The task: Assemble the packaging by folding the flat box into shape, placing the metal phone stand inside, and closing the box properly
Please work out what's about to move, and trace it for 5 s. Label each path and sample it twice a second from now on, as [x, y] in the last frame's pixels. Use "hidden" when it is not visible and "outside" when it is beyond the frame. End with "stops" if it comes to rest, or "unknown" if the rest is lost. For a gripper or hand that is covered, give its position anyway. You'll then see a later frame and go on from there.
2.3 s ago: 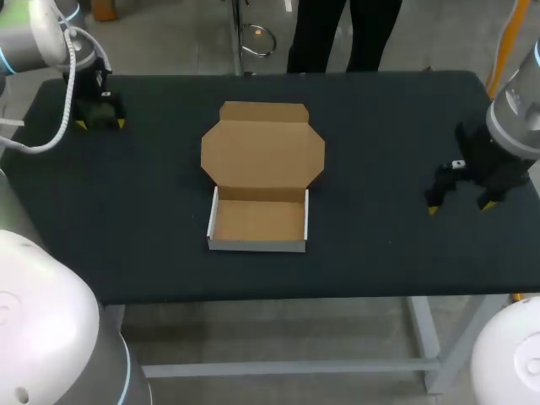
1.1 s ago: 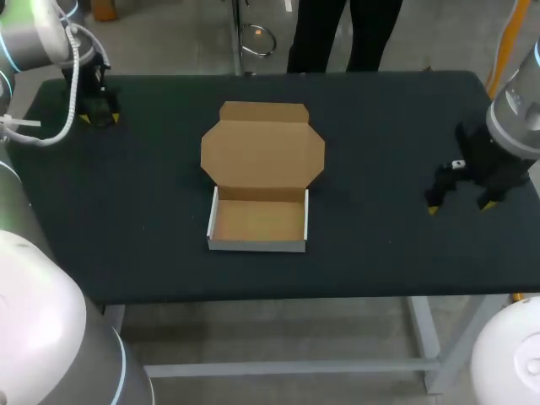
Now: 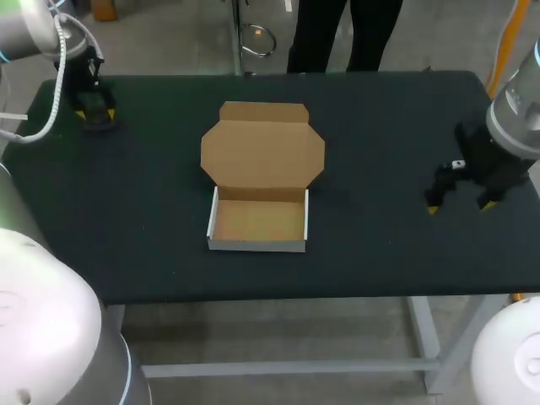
dark metal phone stand: [98, 118] [101, 127] [103, 138] [98, 138] [103, 140] [118, 147] [137, 158] [157, 168] [177, 177] [199, 188] [224, 198]
robot's left gripper: [97, 112] [102, 120] [102, 130] [97, 134] [103, 137] [121, 143] [134, 151] [146, 154] [174, 168] [205, 180] [236, 192]
robot's right gripper: [460, 204] [441, 200] [437, 212] [435, 213] [426, 213] [412, 218] [398, 217] [387, 217] stops

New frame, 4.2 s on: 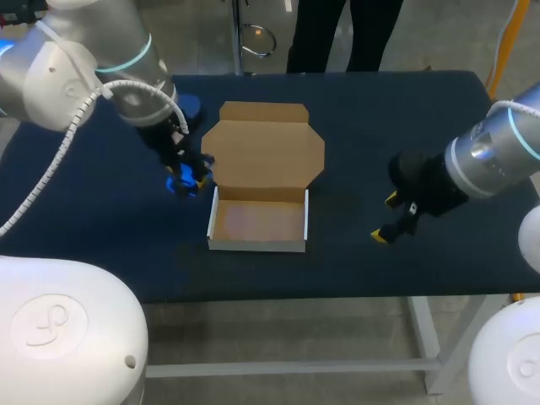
dark metal phone stand: [185, 181] [209, 192] [234, 202] [254, 212] [256, 219] stops
robot's left gripper: [187, 173] [217, 186] [246, 196] [255, 206] [255, 212] [255, 213] [255, 207] [258, 209] [259, 209] [257, 209] [255, 218]

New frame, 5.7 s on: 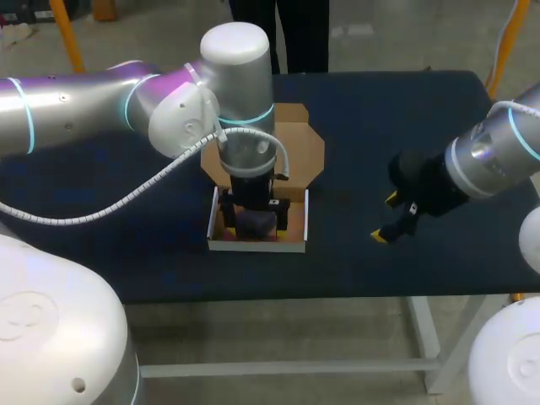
dark metal phone stand: [255, 222] [255, 223] [254, 229] [253, 235] stops
cardboard box with hinged lid: [262, 177] [262, 179] [260, 185] [258, 192] stops
robot's left gripper: [256, 231] [259, 241] [259, 251] [258, 260] [264, 243] [247, 218] [223, 205] [205, 194] [199, 193] [189, 183] [176, 173]
robot's right gripper: [387, 217] [387, 217] [387, 217] [387, 217] [387, 217] [387, 217] [386, 205] [381, 193] [384, 191] [374, 183] [367, 170]

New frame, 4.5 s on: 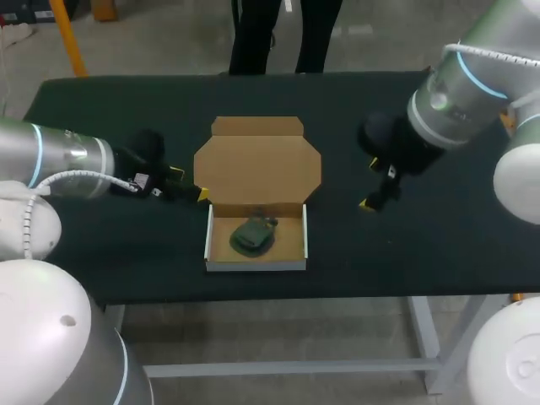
robot's left gripper: [189, 183] [176, 173] [186, 163] [202, 162] [216, 165] [219, 167] [219, 167] [220, 167] [217, 169] [219, 164] [216, 167]
robot's right gripper: [374, 183] [367, 170] [359, 156] [353, 149] [348, 145] stops

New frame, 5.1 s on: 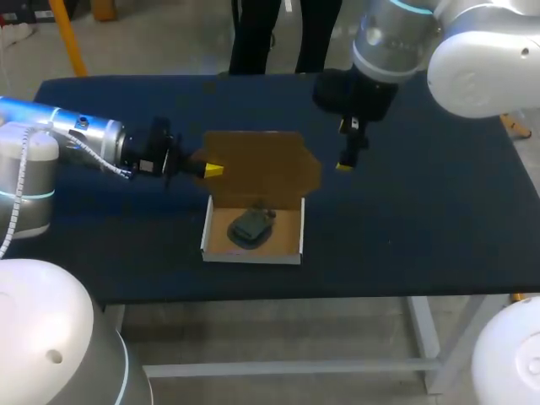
robot's right gripper: [345, 145] [345, 145] [339, 140] [335, 138] [334, 137] [322, 130] [308, 120] [286, 107] [267, 111] [262, 118] [261, 125]

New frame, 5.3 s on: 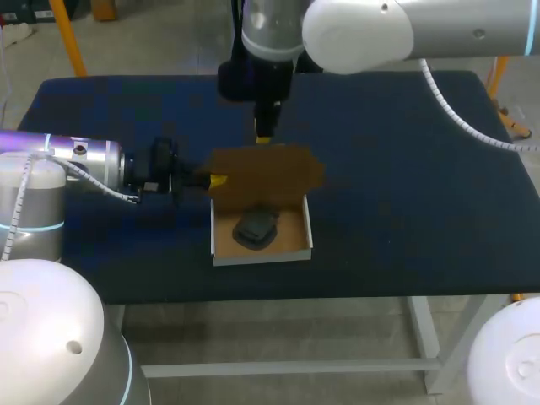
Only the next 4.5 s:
robot's right gripper: [262, 131] [263, 138] [264, 144] [266, 149] [262, 151] [261, 152] [259, 155] [258, 154] [264, 137] [278, 121]

